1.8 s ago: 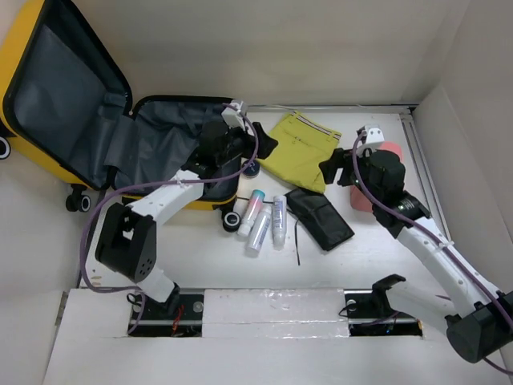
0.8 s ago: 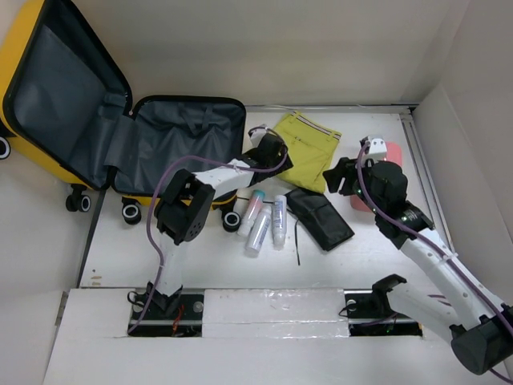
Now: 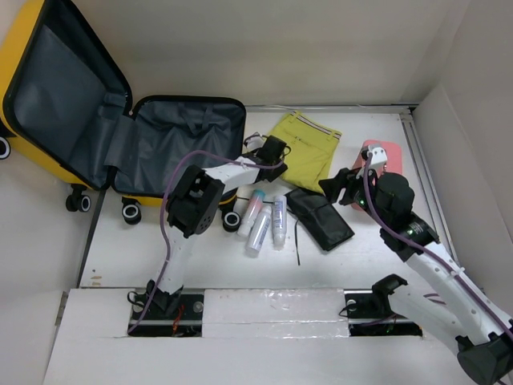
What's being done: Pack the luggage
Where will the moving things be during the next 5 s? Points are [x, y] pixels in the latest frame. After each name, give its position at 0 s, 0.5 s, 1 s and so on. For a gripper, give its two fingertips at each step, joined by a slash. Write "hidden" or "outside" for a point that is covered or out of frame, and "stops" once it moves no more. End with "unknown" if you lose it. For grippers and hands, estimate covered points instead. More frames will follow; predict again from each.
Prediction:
folded yellow shorts: [302, 151] [314, 140] [250, 123] [222, 120] [200, 140] [187, 152] stops
pink cosmetic case: [376, 176] [376, 176] [376, 176] [376, 176] [376, 176] [376, 176] [376, 176] [376, 176] [376, 176] [376, 176] [367, 154]
robot's left gripper: [277, 174]/[282, 170] [291, 141]/[293, 140] [232, 105]/[234, 104] [184, 111]/[187, 110] [154, 150]/[157, 149] [129, 137]/[144, 127] [252, 169]/[268, 169] [239, 185]/[253, 187] [243, 188]/[257, 190] stops
robot's right gripper: [319, 180]/[335, 176] [318, 179]/[333, 175] [317, 178]/[332, 174] [317, 182]/[332, 177] [317, 183]/[334, 178] [328, 178]/[339, 177] [370, 158]/[383, 163] [384, 160]/[398, 166] [376, 159]/[389, 163] [372, 159]/[379, 161] [377, 159]/[377, 159]

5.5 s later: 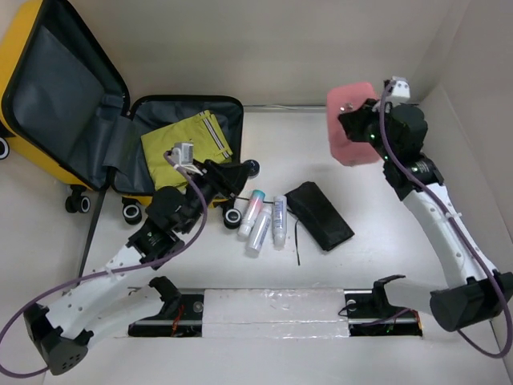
pink cosmetic case: [354, 124] [193, 125] [163, 147] [151, 156] stops
black pouch: [319, 216] [319, 216] [319, 216] [319, 216] [319, 216] [316, 215] [311, 181] [266, 136] [217, 128] [209, 137] [202, 146]
white spray bottle: [279, 221] [279, 221] [279, 221] [279, 221] [279, 221] [279, 221] [285, 217] [294, 211] [301, 206] [305, 205] [308, 203]
white spray bottle: [259, 231] [259, 231] [259, 231] [259, 231] [259, 231] [260, 230] [264, 231] [268, 233] [271, 234] [274, 236] [278, 237]
robot's left gripper: [239, 161]/[251, 162] [181, 152]/[190, 149] [177, 154]/[192, 143] [231, 148]/[245, 144] [275, 186]/[289, 188] [274, 185]/[286, 187] [268, 181]/[281, 183] [230, 157]/[242, 158] [218, 159]/[231, 158] [219, 159]/[232, 158] [226, 161]/[240, 160]
robot's right gripper: [341, 115]/[341, 115] [195, 104]/[201, 104] [251, 107]/[254, 107] [300, 183]/[314, 183] [325, 205]/[348, 211] [324, 209]/[328, 211] [339, 185]/[341, 185] [272, 127]/[274, 128] [230, 126]/[231, 127] [210, 125]/[216, 130] [283, 147]/[297, 152]

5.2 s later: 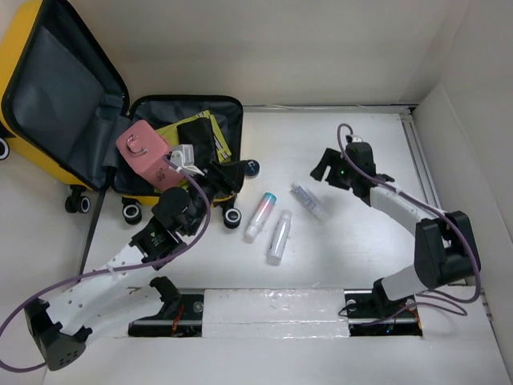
white spray bottle: [309, 202] [309, 202] [308, 197] [248, 139] [194, 167] [193, 168] stops
white spray bottle: [280, 237] [280, 237] [280, 237] [280, 237] [280, 237] [281, 233] [272, 203] [249, 139] [228, 149] stops
robot's left gripper: [231, 162]/[245, 161] [239, 174]/[253, 174] [238, 169]/[252, 169] [231, 163]/[245, 163] [225, 163]/[239, 163] [240, 167]/[254, 168] [231, 175]/[245, 175] [218, 176]/[234, 175] [241, 193]/[261, 194] [253, 213]/[273, 218] [262, 211]/[273, 214]
robot's right gripper: [311, 173]/[328, 179] [302, 205]/[321, 206] [304, 199]/[315, 199] [243, 144]/[252, 144] [243, 158]/[256, 161] [279, 234]/[299, 232] [277, 232]/[287, 232] [244, 147]/[254, 146] [260, 144]/[275, 145] [303, 167]/[319, 168] [310, 171]/[325, 172]

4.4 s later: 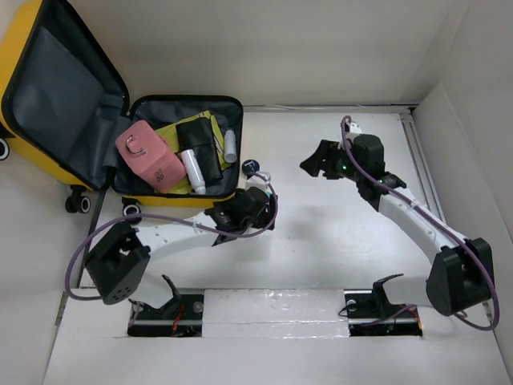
pink and teal bottle: [257, 216] hidden [247, 148] [216, 156] [204, 159] stops
round dark blue compact: [250, 168] [250, 168] hidden [250, 168] [250, 168] [251, 168] [261, 166] [285, 161] [285, 159] [280, 155] [232, 130]
robot's left gripper: [253, 212]/[273, 216] [261, 213]/[272, 216] [262, 183]/[274, 184] [202, 146]/[226, 137] [205, 150]/[230, 142] [210, 154]/[234, 147] [209, 151]/[233, 144] [211, 153]/[235, 146] [212, 152]/[235, 146] [214, 152]/[235, 146] [202, 144]/[223, 136]
robot's right gripper: [301, 164]/[317, 165] [307, 171]/[322, 172] [320, 166]/[335, 166] [298, 174]/[313, 174] [260, 171]/[277, 168] [243, 173]/[261, 169] [256, 168]/[271, 169] [272, 162]/[294, 164] [279, 159]/[302, 161] [280, 158]/[296, 159] [225, 126]/[241, 123]

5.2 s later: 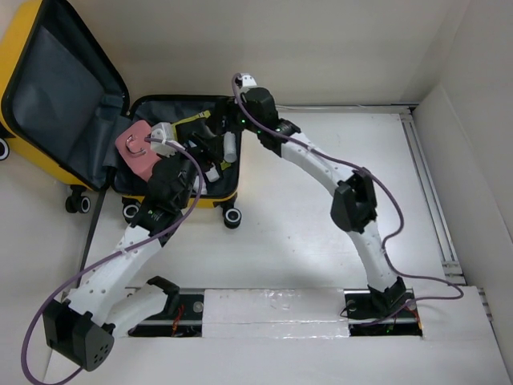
yellow Pikachu suitcase: [117, 120] [117, 120] [117, 120] [117, 120] [117, 120] [121, 119] [139, 124] [172, 139] [180, 143] [180, 143] [205, 147]
round dark blue compact: [217, 123] [218, 140] [218, 140] [218, 140] [218, 140] [218, 140] [218, 140] hidden hidden hidden hidden
robot's left gripper: [200, 146]/[221, 137] [187, 144]/[203, 134] [119, 137]/[127, 129] [48, 170]/[61, 153] [36, 164]/[52, 147] [40, 147]/[42, 144] [174, 133]/[177, 133] [215, 168]/[248, 172] [118, 82]/[141, 62] [88, 123]/[103, 108] [124, 146]/[134, 131]
robot's right gripper: [209, 120]/[228, 117] [249, 147]/[253, 146] [257, 221]/[257, 221] [266, 236]/[267, 235] [268, 245]/[270, 242] [269, 245]/[272, 241] [269, 245]/[272, 241] [281, 233]/[286, 228] [277, 194]/[277, 194] [270, 160]/[270, 160] [278, 148]/[278, 148]

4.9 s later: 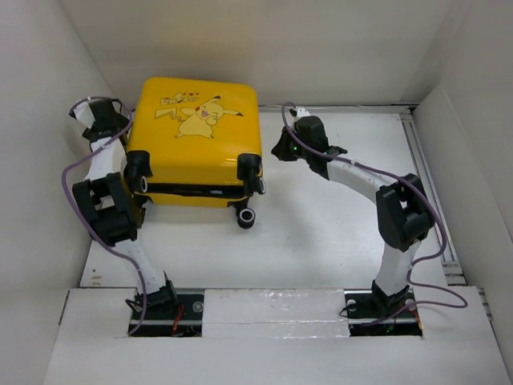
yellow Pikachu suitcase: [195, 146] [259, 152] [253, 167] [252, 167] [252, 168] [252, 165] [246, 156] [244, 161] stops
robot's left gripper: [116, 141]/[127, 126] [179, 177]/[191, 164] [189, 215]/[206, 201] [176, 140]/[189, 126] [169, 96]/[181, 85] [173, 157]/[182, 146] [184, 207]/[194, 197] [175, 201]/[190, 187] [172, 156]/[192, 135] [156, 139]/[170, 116] [170, 112]/[188, 94]
robot's right gripper: [274, 151]/[274, 151] [317, 135]/[317, 135] [299, 106]/[302, 106] [338, 118]/[338, 118] [330, 198]/[330, 198] [311, 176]/[311, 176] [295, 113]/[295, 113] [267, 99]/[279, 94] [281, 215]/[282, 214] [286, 215]/[287, 215] [306, 203]/[306, 203]

